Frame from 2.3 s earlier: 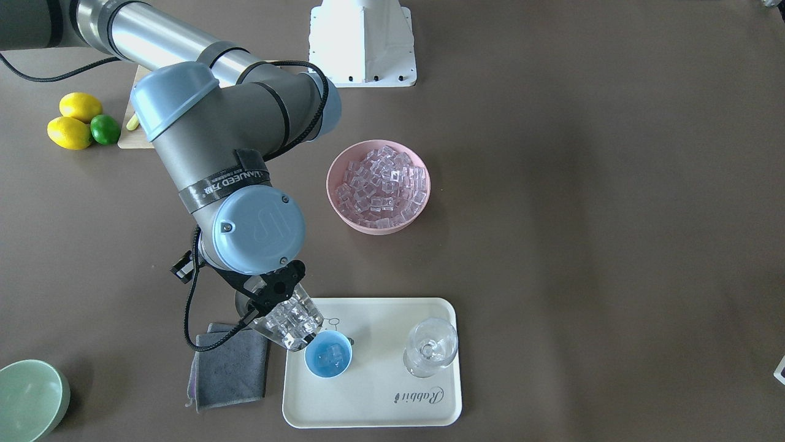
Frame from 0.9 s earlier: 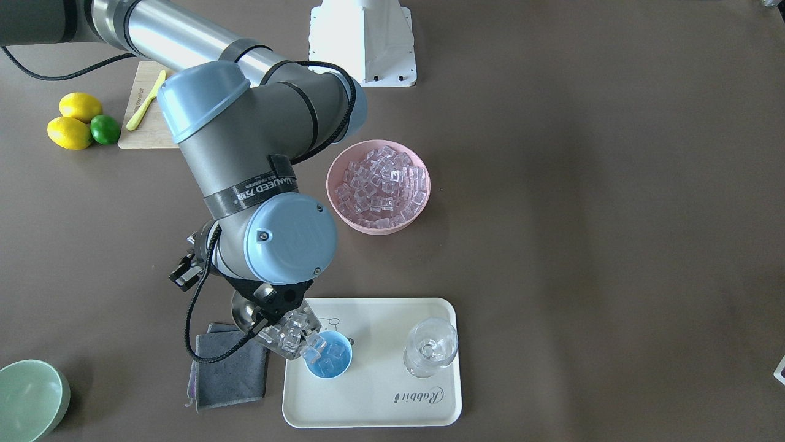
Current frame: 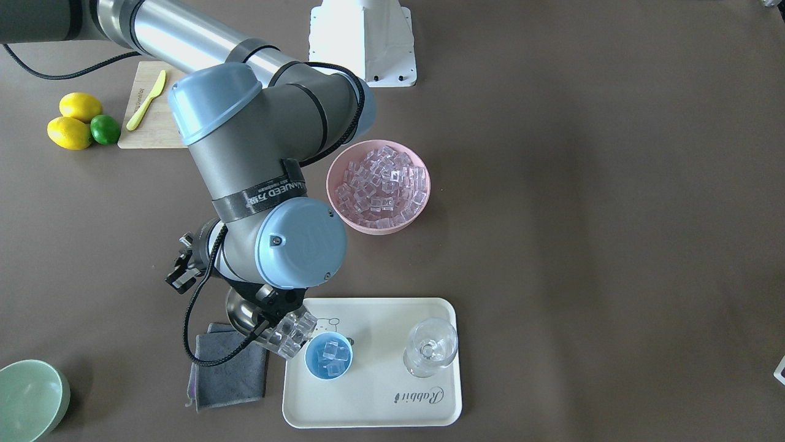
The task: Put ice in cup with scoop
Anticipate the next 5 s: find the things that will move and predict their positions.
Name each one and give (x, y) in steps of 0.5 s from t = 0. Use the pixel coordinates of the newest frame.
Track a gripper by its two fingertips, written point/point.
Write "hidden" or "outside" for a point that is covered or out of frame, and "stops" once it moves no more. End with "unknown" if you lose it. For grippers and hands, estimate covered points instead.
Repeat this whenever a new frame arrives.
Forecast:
metal scoop: (266, 318) (267, 313) (268, 309) (244, 298) (168, 273) (108, 255) (65, 243) (22, 232) hidden hidden hidden
clear ice cubes: (312, 345) (318, 350) (324, 354) stops
single clear ice cube: (294, 335) (307, 360) (320, 385) (329, 401) stops
robot's right gripper: (200, 242)/(190, 252) (200, 243)/(190, 253) (206, 241)/(196, 251) (187, 229)/(176, 239) (128, 202)/(115, 210) (73, 176)/(58, 181) (43, 164)/(28, 165) (23, 163)/(10, 163) (12, 180)/outside (6, 189)/outside (3, 192)/outside

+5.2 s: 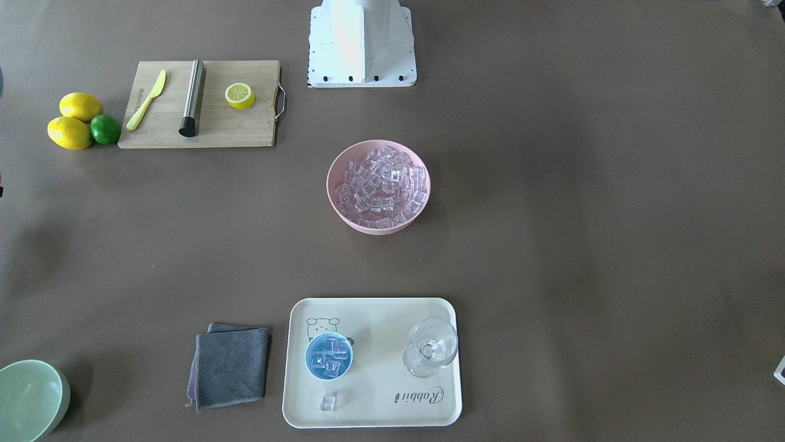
robot's right gripper: (3, 191)/outside (4, 192)/outside (4, 192)/outside (3, 191)/outside (3, 192)/outside (10, 191)/outside (7, 190)/outside outside outside outside outside

